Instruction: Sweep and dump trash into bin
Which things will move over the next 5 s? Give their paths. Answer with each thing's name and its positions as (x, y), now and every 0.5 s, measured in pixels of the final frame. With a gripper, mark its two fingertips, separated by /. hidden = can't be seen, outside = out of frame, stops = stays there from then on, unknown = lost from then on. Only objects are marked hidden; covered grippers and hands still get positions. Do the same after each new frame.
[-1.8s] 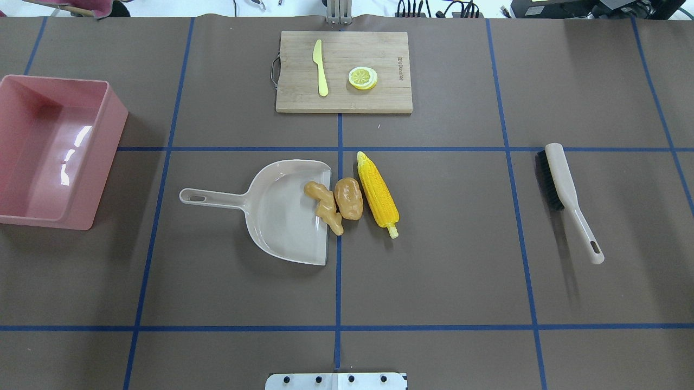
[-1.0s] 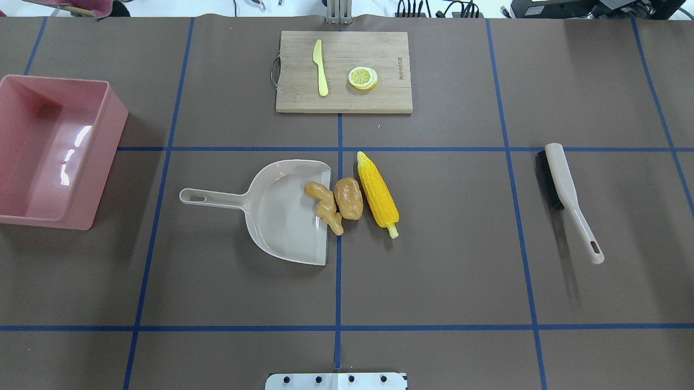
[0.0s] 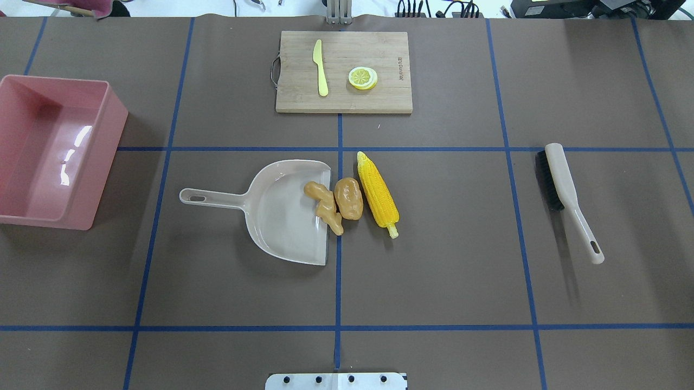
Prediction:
beige hand brush with black bristles: (566, 197) (566, 197) (566, 197) (566, 197) (566, 197) (566, 197) (566, 197) (566, 197) (567, 192) (567, 175) (549, 154)
robot's left gripper: outside outside/(27, 164) (78, 145)/(90, 183) (153, 142)/(158, 184) (184, 148)/(186, 190) (199, 164)/(200, 204) (207, 172)/(207, 210) stops
robot's right gripper: outside outside outside (627, 174)/(669, 169) (577, 208)/(617, 202) (563, 225)/(602, 218) (558, 239)/(597, 233) (568, 244)/(592, 241) (577, 241)/(589, 239) (583, 224)/(594, 223) (562, 205)/(574, 203)

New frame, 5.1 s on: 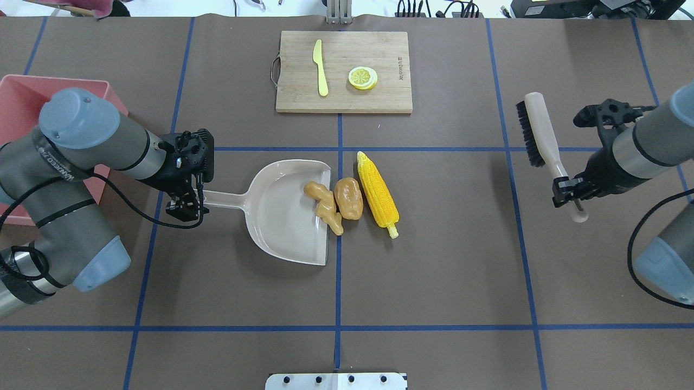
beige dustpan: (271, 210) (271, 210) (271, 210) (271, 210) (271, 210) (271, 210) (269, 210) (261, 208) (261, 203) stops
beige hand brush with black bristles: (547, 151) (501, 170) (464, 190) (442, 200) (418, 211) (387, 218) (357, 218) (330, 220) (322, 220) (324, 216) (386, 193)
yellow corn cob: (377, 194) (377, 194) (377, 194) (377, 194) (376, 194) (365, 195) (333, 197) (298, 198) stops
brown potato: (348, 198) (348, 198) (348, 198) (348, 198) (347, 198) (342, 198) (309, 197) (275, 185) (273, 180) stops
tan ginger root: (324, 207) (324, 207) (324, 207) (324, 207) (324, 207) (318, 209) (289, 216) (261, 223) (262, 219) stops
robot's left gripper: (206, 174)/(206, 211) (200, 179)/(199, 215) (203, 186)/(201, 221) (204, 186)/(202, 221) (203, 184)/(201, 219) (203, 184)/(201, 218) (202, 187)/(201, 215) (203, 197)/(202, 205) stops
robot's right gripper: (555, 202)/(567, 201) (511, 211)/(523, 208) (477, 240)/(489, 236) (451, 248)/(463, 245) (425, 259)/(437, 256) (393, 266)/(405, 263) (362, 265)/(373, 262) (331, 270)/(343, 267) (313, 269)/(325, 267) (322, 270)/(335, 268) (385, 250)/(399, 249)

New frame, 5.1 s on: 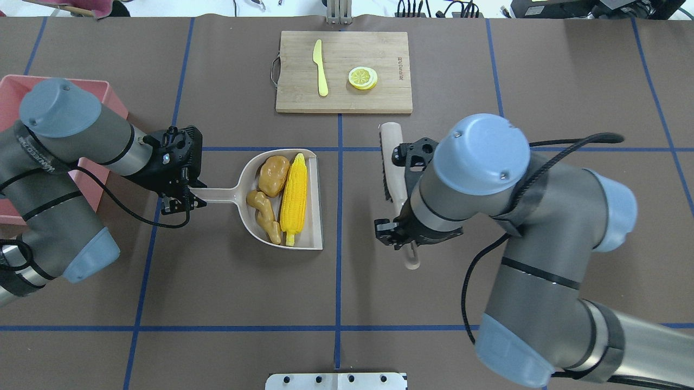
beige dustpan: (264, 198) (264, 197) (267, 196) (270, 194) (268, 194) (268, 194) (268, 194) (268, 194) (268, 192) (269, 184) (269, 169)
beige hand brush with black bristles: (397, 190) (474, 174) (504, 176) (560, 197) (566, 215) (564, 225) (554, 240) (553, 247) (551, 256) stops
yellow corn cob: (295, 198) (296, 198) (297, 196) (300, 193) (299, 193) (299, 193) (299, 193) (299, 193) (302, 192) (304, 183) (304, 169)
brown potato: (274, 175) (275, 175) (277, 173) (279, 171) (279, 171) (279, 171) (279, 171) (279, 171) (280, 169) (281, 161) (279, 147)
tan ginger root: (265, 216) (266, 215) (267, 213) (270, 211) (270, 211) (270, 211) (270, 211) (270, 211) (272, 209) (274, 202) (274, 189)
robot's left gripper: (204, 198)/(204, 199) (205, 196)/(205, 197) (211, 193)/(211, 194) (211, 193)/(211, 194) (210, 193)/(210, 196) (209, 186)/(209, 203) (207, 182)/(206, 210) (204, 181)/(203, 211) (205, 190)/(205, 203) (207, 195)/(207, 196) (207, 187)/(207, 188)
robot's right gripper: (397, 245)/(411, 244) (473, 228)/(486, 227) (526, 236)/(539, 235) (561, 249)/(574, 248) (569, 267)/(581, 267) (566, 275)/(578, 276) (559, 290)/(571, 290) (557, 299)/(570, 299) (550, 299)/(578, 299) (543, 293)/(584, 294) (565, 243)/(609, 248)

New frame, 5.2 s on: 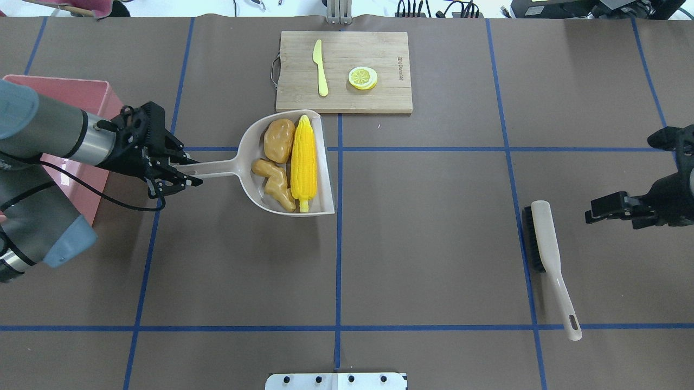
beige dustpan: (269, 164) (194, 114) (80, 94) (3, 109) (1, 135) (0, 153) (1, 141) (2, 129) (54, 133) (140, 147) (225, 170)
yellow corn cob: (304, 163) (227, 107) (114, 85) (35, 102) (2, 126) hidden hidden (89, 146) (89, 146) (89, 146) hidden
brown potato: (279, 141) (198, 89) (77, 73) (2, 92) hidden hidden hidden (37, 139) stops
tan ginger root: (274, 184) (200, 136) (89, 118) (10, 138) hidden hidden hidden (54, 190) stops
robot's left gripper: (201, 177)/(201, 177) (123, 136)/(123, 137) outside outside outside outside outside outside outside (39, 140)/(39, 141) (153, 167)/(153, 167)
robot's right gripper: (584, 221)/(628, 226) (649, 176)/outside (692, 165)/outside outside outside outside outside outside outside outside outside

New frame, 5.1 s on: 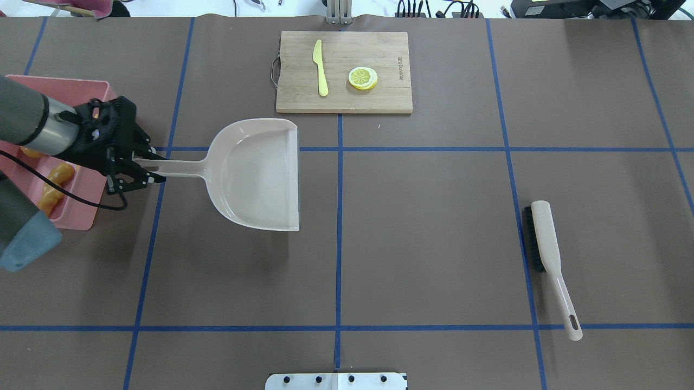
beige dustpan: (236, 173) (262, 193) (272, 200) stops
robot's left gripper: (163, 171)/(163, 172) (201, 196)/(200, 197) (207, 199)/(207, 199) (208, 198)/(208, 198) (213, 194)/(212, 200) (192, 163)/(190, 204) (55, 131)/(66, 170) outside outside outside outside

